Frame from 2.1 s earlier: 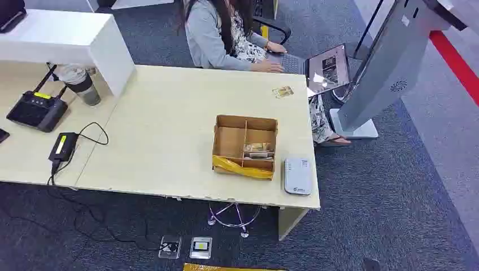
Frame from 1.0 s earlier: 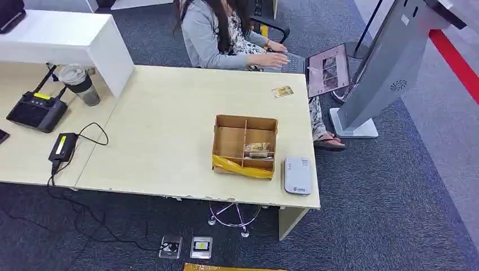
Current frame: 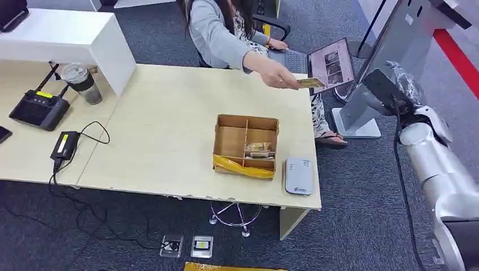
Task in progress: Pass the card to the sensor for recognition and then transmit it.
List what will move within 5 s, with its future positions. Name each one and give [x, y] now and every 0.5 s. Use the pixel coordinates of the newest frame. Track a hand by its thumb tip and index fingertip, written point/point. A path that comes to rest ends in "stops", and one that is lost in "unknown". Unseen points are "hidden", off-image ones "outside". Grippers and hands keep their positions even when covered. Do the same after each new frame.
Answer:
gold card: [310, 83] [319, 89] [328, 95] [326, 91] [326, 91] [317, 110] [307, 129] [300, 146] [298, 154] [289, 162] [295, 168]
robot hand: [364, 95]/[388, 63] [348, 98]/[369, 66] [332, 102]/[350, 69] [330, 97]/[336, 84] [330, 95]/[334, 85] [321, 114]/[322, 104] [312, 132]/[311, 123] [306, 148]/[302, 140] [304, 155]/[300, 148] [295, 164]/[289, 156] [301, 169]/[295, 162]
human hand on the left: [296, 81]/[300, 86] [306, 86]/[308, 91] [316, 91]/[315, 96] [315, 86]/[314, 93] [314, 84]/[317, 100] [299, 79]/[304, 90] [284, 74]/[291, 80] [273, 70]/[282, 73] stops
human hand on the right: [278, 49]/[287, 49] [278, 48]/[286, 49] [277, 48]/[285, 49] [277, 49]/[285, 49] [277, 49]/[285, 49] [271, 33]/[278, 33] [266, 18]/[272, 16] [261, 6]/[266, 2] outside outside outside

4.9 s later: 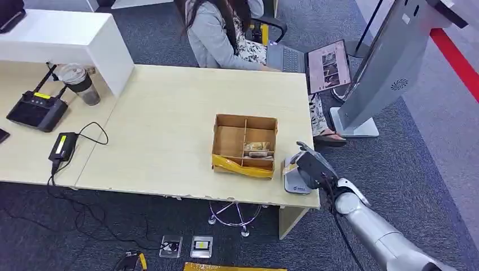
gold card: [291, 168] [311, 168] [330, 176] [342, 174] [345, 143] [327, 112] [300, 107] [285, 95] [267, 95] stops
robot hand: [297, 169]/[291, 162] [317, 170]/[313, 162] [336, 178]/[331, 171] [348, 177]/[344, 169] [351, 146]/[347, 138] [333, 115]/[331, 107] [310, 114]/[312, 102] [297, 114]/[308, 91] [292, 121]/[304, 91] [281, 138]/[288, 106] [263, 164]/[265, 121]
human hand on the left: [272, 70]/[281, 73] [272, 70]/[281, 73] [271, 70]/[281, 73] [286, 63]/[294, 67] [309, 68]/[314, 79] [309, 100]/[308, 114] [296, 106]/[294, 111] [276, 92]/[277, 98] [285, 60]/[291, 60] [272, 66]/[281, 68] [255, 70]/[263, 74]
human hand on the right: outside outside [284, 35]/[291, 34] [278, 45]/[286, 45] [277, 48]/[286, 48] [281, 49]/[288, 48] [281, 49]/[289, 48] [281, 49]/[289, 48] [280, 49]/[288, 49] [282, 52]/[290, 50] [284, 56]/[292, 54]

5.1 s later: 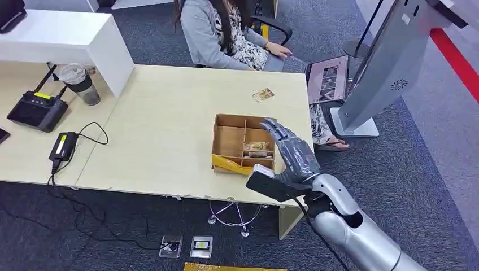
robot hand: [260, 169]/[260, 124] [256, 173]/[256, 132] [251, 172]/[249, 132] [248, 169]/[245, 129] [248, 166]/[244, 128] [247, 166]/[244, 128] [246, 166]/[242, 129] [247, 161]/[243, 134] [249, 163]/[246, 132] [250, 164]/[249, 131] [251, 163]/[250, 130]

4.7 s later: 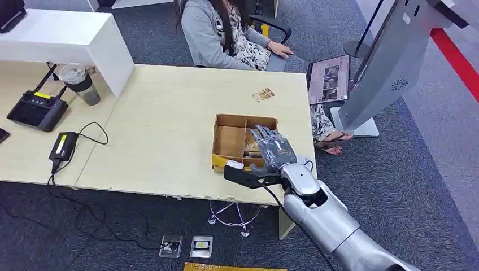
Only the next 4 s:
brownish card: [258, 155] [258, 155] [257, 153] [257, 138] [258, 122] [257, 107] [257, 97] [255, 96] hidden
robot hand: [251, 165]/[250, 130] [251, 162]/[251, 130] [256, 159]/[254, 147] [258, 142]/[256, 130] [260, 125]/[257, 112] [259, 110]/[254, 97] [260, 100]/[256, 87] [260, 99]/[257, 84] [244, 105]/[249, 69]
human hand on the left: [253, 70]/[260, 74] [253, 70]/[260, 74] [253, 70]/[260, 74] [253, 70]/[260, 74] [253, 70]/[260, 74] [259, 67]/[266, 72] [262, 79]/[254, 90] [254, 91]/[250, 100] [260, 82]/[257, 90]

